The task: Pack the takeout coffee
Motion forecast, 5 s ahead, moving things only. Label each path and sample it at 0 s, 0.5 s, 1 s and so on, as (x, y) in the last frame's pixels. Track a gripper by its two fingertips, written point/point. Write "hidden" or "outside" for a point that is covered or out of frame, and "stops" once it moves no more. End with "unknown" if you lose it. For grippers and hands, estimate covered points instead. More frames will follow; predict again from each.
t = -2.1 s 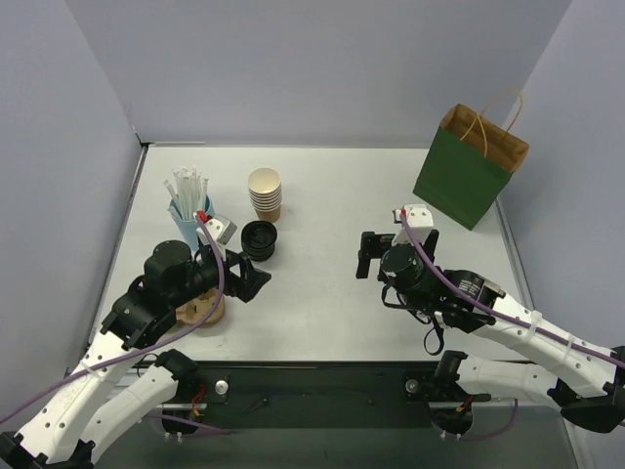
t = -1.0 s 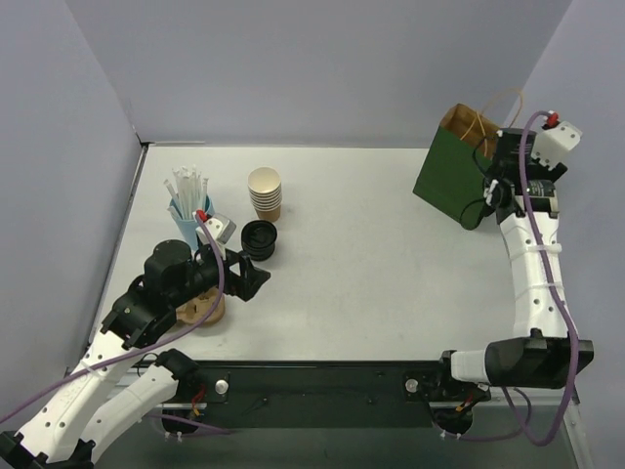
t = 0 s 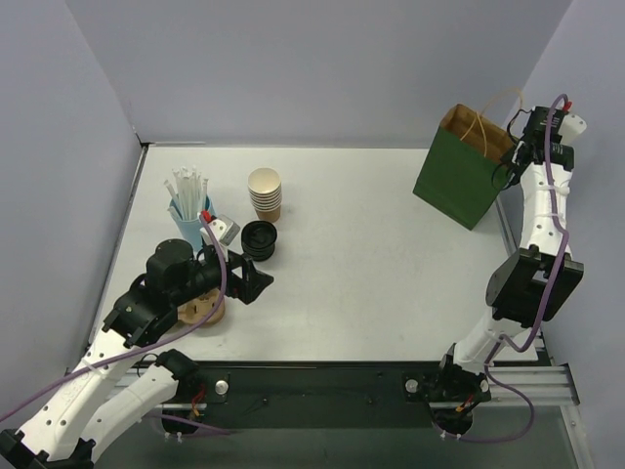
green paper bag: (471, 166) (449, 172) (414, 187) (424, 196) (463, 163) stops
left gripper: (273, 279)/(248, 303) (272, 278)/(247, 302) (270, 275)/(247, 300) (270, 273)/(247, 299) (269, 272)/(247, 297) (261, 267)/(245, 293) (255, 235)/(248, 261) (273, 180)/(264, 206) (287, 178)/(276, 200) (283, 178)/(274, 193) (277, 182)/(273, 189)
right gripper: (505, 158)/(511, 165) (487, 166)/(490, 171) (455, 179)/(458, 185) (468, 183)/(472, 189) (496, 159)/(502, 168) (485, 151)/(502, 171) (406, 177)/(429, 187) (348, 218)/(371, 221) (355, 233)/(380, 236) stops

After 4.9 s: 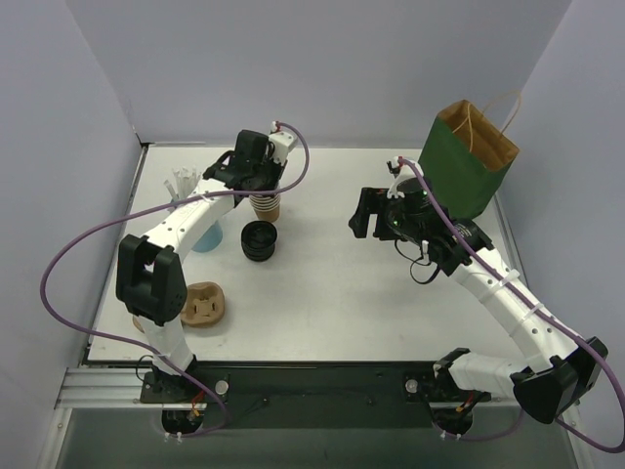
single paper cup: hidden hidden (278, 180) hidden hidden hidden (314, 278) stops
stack of paper cups: (266, 196) (270, 197) (277, 198) (279, 198) (277, 196) (277, 196) (277, 196) hidden (277, 196) hidden hidden
left gripper: (278, 183)/(274, 190) (274, 179)/(270, 186) (288, 173)/(284, 180) (292, 180)/(288, 187) (307, 256)/(303, 263) (325, 278)/(321, 285) (332, 265)/(322, 278) (297, 229)/(285, 246) (291, 229)/(279, 246) (287, 233)/(278, 244) (284, 230)/(279, 236)
right gripper: (355, 235)/(379, 238) (354, 235)/(377, 238) (353, 237)/(376, 239) (374, 240)/(398, 244) (408, 255)/(432, 263) (411, 257)/(433, 266) (411, 259)/(434, 268) (408, 261)/(430, 268) (406, 261)/(428, 268) (404, 261)/(427, 268) (400, 262)/(421, 268)

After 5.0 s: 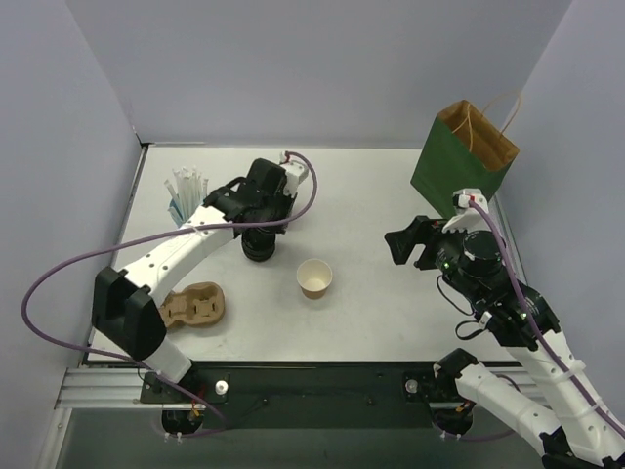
black cup lid: (259, 233) (292, 231) (311, 229) (312, 227) (311, 231) (308, 230) (329, 224) (325, 268) (316, 272) stops
left gripper: (285, 228)/(280, 234) (303, 231)/(299, 237) (313, 232)/(310, 238) (313, 231)/(311, 237) (312, 234)/(309, 240) (309, 235)/(305, 245) (290, 226)/(272, 246) (264, 251)/(255, 275) (232, 243)/(228, 273) (233, 244)/(230, 273) (245, 250)/(238, 277)
right gripper: (397, 263)/(419, 269) (356, 240)/(371, 235) (329, 228)/(338, 219) (317, 230)/(322, 225) (316, 232)/(320, 226) (314, 232)/(316, 228) (337, 229)/(339, 224) (335, 264)/(341, 261) (321, 267)/(329, 265) (319, 268)/(330, 267) (313, 263)/(331, 260)

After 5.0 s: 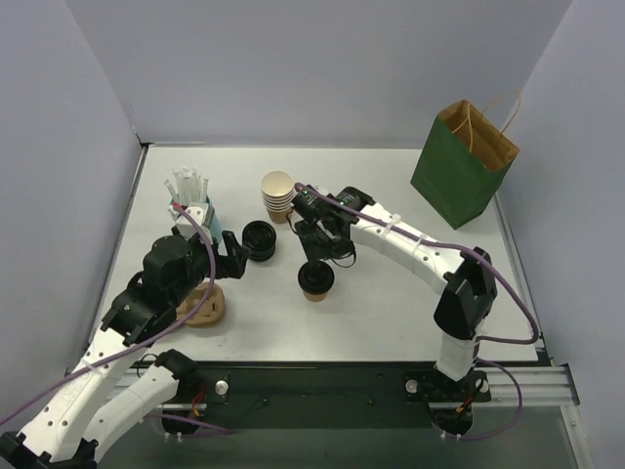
left gripper: (246, 250)/(239, 278) (283, 269)/(265, 285) (295, 272)/(276, 284) (297, 277)/(280, 288) (298, 274)/(285, 285) (299, 267)/(290, 281) (298, 267)/(291, 281) (305, 262)/(295, 277) (303, 265)/(296, 282) (307, 263)/(299, 280) (316, 261)/(307, 277)
right gripper: (312, 263)/(331, 259) (323, 267)/(344, 263) (315, 268)/(333, 263) (315, 272)/(331, 268) (316, 269)/(331, 266) (318, 263)/(332, 264) (318, 263)/(332, 267) (315, 264)/(328, 271) (319, 264)/(331, 273) (325, 262)/(338, 272) (338, 257)/(348, 263)

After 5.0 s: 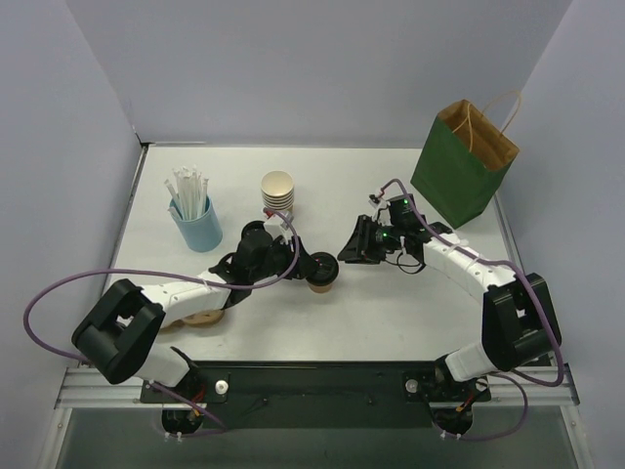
single paper cup: (321, 274) (322, 273) (323, 273) (325, 272) (326, 272) (326, 272) (328, 274) (328, 274) (328, 274) (336, 274) (374, 269)
black cup lid: (322, 268) (323, 268) (324, 268) (325, 267) (326, 267) (327, 267) (328, 269) (328, 269) (328, 269) (337, 268) (375, 263)
left gripper: (316, 261)/(307, 277) (318, 261)/(307, 277) (318, 261)/(308, 277) (319, 261)/(309, 276) (320, 260)/(309, 276) (322, 259)/(310, 275) (327, 253)/(311, 263) (287, 224)/(270, 237) (253, 245)/(244, 261) (243, 250)/(235, 269) (240, 248)/(232, 269)
right gripper: (338, 257)/(348, 263) (338, 261)/(346, 266) (339, 263)/(348, 269) (341, 266)/(348, 274) (340, 269)/(348, 277) (342, 270)/(351, 276) (338, 252)/(355, 258) (323, 258)/(344, 264) (313, 270)/(339, 272) (320, 276)/(348, 274) (356, 266)/(387, 268)

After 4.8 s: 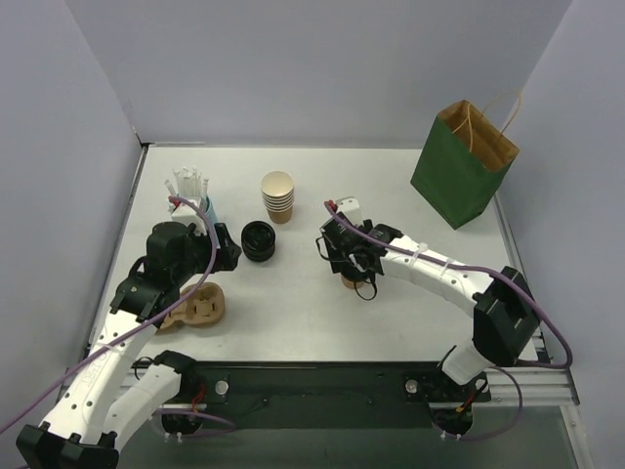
green paper bag: (464, 163) (464, 163) (464, 163) (464, 163) (464, 163) (463, 164) (448, 167) (401, 175) (375, 202) (366, 230) (367, 229)
single paper cup: (353, 271) (412, 266) (421, 271) stops
black cup lid: (355, 265) (415, 261) (423, 266) stops
left gripper: (241, 249)/(233, 270) (236, 249)/(228, 270) (222, 262)/(207, 280) (208, 273)/(190, 290) (201, 272)/(184, 291) (204, 265)/(193, 284) (207, 260)/(205, 282) (206, 259)/(205, 280) (203, 258)/(203, 279) (198, 263)/(194, 283) (189, 279)/(176, 303)
right gripper: (335, 272)/(366, 271) (394, 256)/(426, 263) (398, 257)/(426, 258) (399, 245)/(424, 245) (417, 189)/(439, 191) (443, 149)/(458, 150) (443, 158)/(450, 157) (408, 169)/(414, 168) (371, 201)/(377, 200) (342, 235)/(348, 235) (334, 232)/(350, 232)

